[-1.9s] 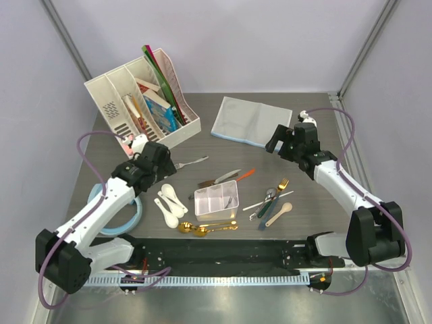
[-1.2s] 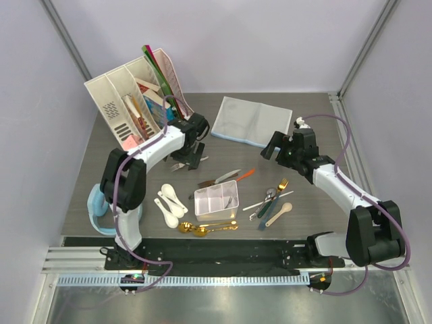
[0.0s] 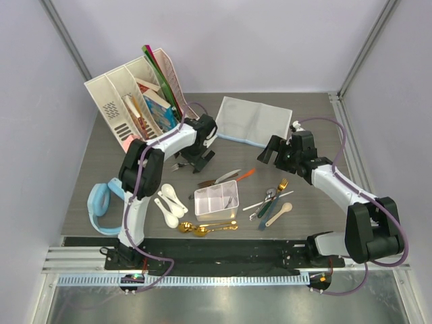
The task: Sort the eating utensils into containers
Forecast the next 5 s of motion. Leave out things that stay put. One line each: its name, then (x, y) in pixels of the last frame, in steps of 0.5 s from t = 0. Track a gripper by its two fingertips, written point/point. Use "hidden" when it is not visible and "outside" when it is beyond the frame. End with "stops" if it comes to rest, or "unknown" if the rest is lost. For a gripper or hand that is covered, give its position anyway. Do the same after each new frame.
silver fork: (190, 163) (189, 165) (191, 167) (190, 167) (188, 165) (189, 164) (192, 164) (201, 174) (208, 189) (216, 199) (219, 204)
robot's left gripper: (179, 159)/(195, 173) (183, 166)/(199, 176) (185, 173)/(193, 177) (189, 180)/(192, 181) (180, 179)/(183, 181) (179, 168)/(182, 170) (175, 169)/(177, 172) (182, 178)/(184, 181) (193, 191)/(193, 195) (203, 198)/(202, 201) (207, 199)/(206, 202)
robot's right gripper: (259, 158)/(277, 165) (258, 159)/(276, 166) (258, 158)/(276, 165) (258, 158)/(276, 165) (258, 159)/(276, 166) (257, 165)/(275, 172) (256, 164)/(273, 172) (256, 165)/(273, 173) (256, 166)/(273, 174) (256, 168)/(272, 177) (255, 170)/(272, 179)

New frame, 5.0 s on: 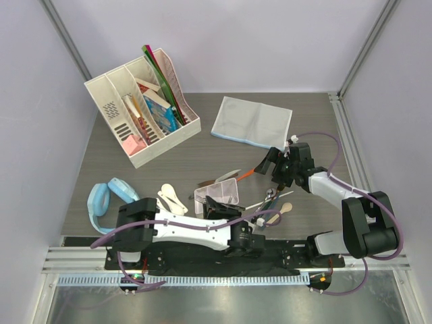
silver fork: (219, 205) (220, 199) (221, 196) (217, 196) (185, 201) (174, 201) (165, 202) stops
robot's left gripper: (207, 199)/(206, 202) (207, 193)/(205, 196) (208, 191)/(207, 194) (210, 189)/(208, 195) (213, 184)/(209, 194) (190, 160)/(201, 168) (182, 157)/(196, 163) (170, 145)/(184, 144) (168, 143)/(180, 142) (165, 166)/(176, 165) (163, 154)/(175, 153)
robot's right gripper: (255, 170)/(271, 179) (253, 168)/(269, 177) (253, 170)/(268, 178) (252, 169)/(268, 178) (252, 171)/(268, 179) (252, 170)/(268, 179) (256, 159)/(273, 167) (260, 144)/(279, 152) (264, 164)/(284, 172) (270, 193)/(286, 200) (273, 175)/(289, 182)

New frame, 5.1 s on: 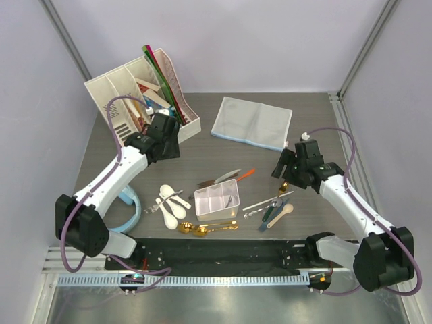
gold fork with green handle: (275, 202) (275, 202) (275, 202) (275, 202) (274, 198) (273, 195) (267, 183) (273, 185) stops
silver spoon: (263, 209) (263, 209) (263, 209) (263, 209) (258, 205) (253, 202) stops
robot's left gripper: (163, 154)/(175, 153) (164, 155)/(176, 154) (164, 156)/(177, 155) (165, 157)/(178, 156) (166, 157)/(178, 157) (165, 157)/(178, 157) (166, 158)/(178, 157) (166, 159)/(179, 159) stops
robot's right gripper: (273, 175)/(289, 182) (274, 182)/(288, 187) (272, 181)/(287, 186) (274, 182)/(290, 187) (275, 182)/(288, 187) (279, 184)/(281, 185) (272, 170)/(275, 171) (264, 165)/(276, 169) (268, 181)/(279, 184) (268, 179)/(273, 180) (269, 179)/(270, 179)

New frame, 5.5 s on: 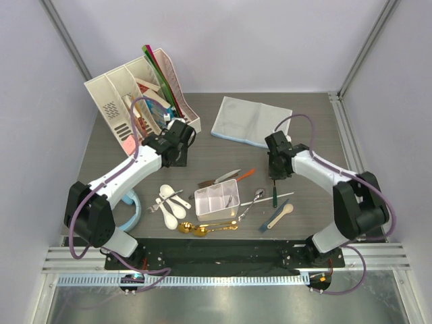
gold fork with green handle: (274, 186) (253, 178) (232, 174) (227, 178) (224, 183) stops
white ceramic spoon: (174, 207) (174, 207) (174, 207) (174, 207) (174, 207) (174, 207) (174, 207) (174, 207) (174, 207) (180, 213) (183, 217)
robot's left gripper: (167, 162)/(179, 162) (163, 160)/(177, 160) (157, 164)/(171, 162) (156, 165)/(170, 163) (156, 166)/(170, 164) (156, 166)/(170, 165) (155, 174)/(172, 174) (153, 186)/(168, 189) (157, 197)/(171, 201) (162, 202)/(169, 205) (162, 204)/(172, 208)
robot's right gripper: (274, 178)/(274, 178) (259, 156)/(259, 156) (230, 167)/(230, 167) (222, 172)/(222, 172) (221, 174)/(222, 173) (223, 180)/(230, 174) (232, 176)/(243, 169) (247, 164)/(262, 159) (252, 165)/(267, 161) stops

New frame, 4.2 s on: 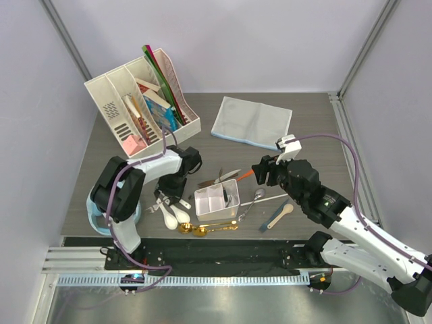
silver fork: (164, 202) (163, 202) (163, 202) (163, 202) (163, 202) (164, 202) (169, 205) (167, 198) (166, 188) (169, 172) (173, 165)
white ceramic spoon: (178, 211) (181, 215) (185, 219) (188, 217) stops
robot's left gripper: (159, 200)/(170, 204) (162, 203)/(171, 206) (166, 207)/(175, 211) (170, 195)/(180, 199) (165, 192)/(176, 195) (164, 198)/(173, 201) (171, 203)/(172, 203) (164, 198)/(165, 199) (168, 183)/(170, 183) (170, 168)/(171, 169) (175, 165)/(176, 166)

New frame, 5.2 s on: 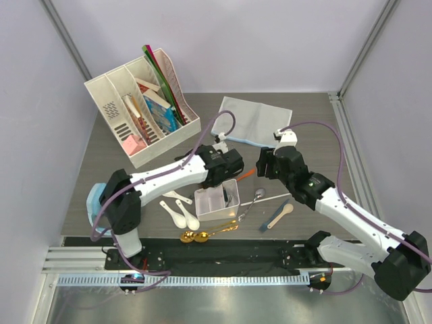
silver fork: (175, 162) (182, 168) (196, 176) (202, 171) (217, 181) (224, 182) (225, 181) (225, 181) (225, 182) (227, 182) (230, 180)
robot's left gripper: (177, 160)/(178, 161) (185, 166)/(186, 167) (198, 174)/(199, 174) (188, 160)/(189, 161) (216, 171)/(217, 172) (231, 168)/(232, 169) (234, 171)/(235, 171) (231, 171)/(232, 171) (230, 174)/(231, 174) (230, 175)/(231, 176) (232, 172)/(234, 173)
robot's right gripper: (258, 163)/(273, 162) (260, 163)/(275, 164) (262, 163)/(277, 165) (260, 163)/(275, 165) (256, 163)/(275, 163) (251, 161)/(268, 160) (244, 159)/(258, 157) (239, 155)/(251, 153) (231, 158)/(240, 157) (229, 159)/(230, 159) (233, 157)/(233, 157)

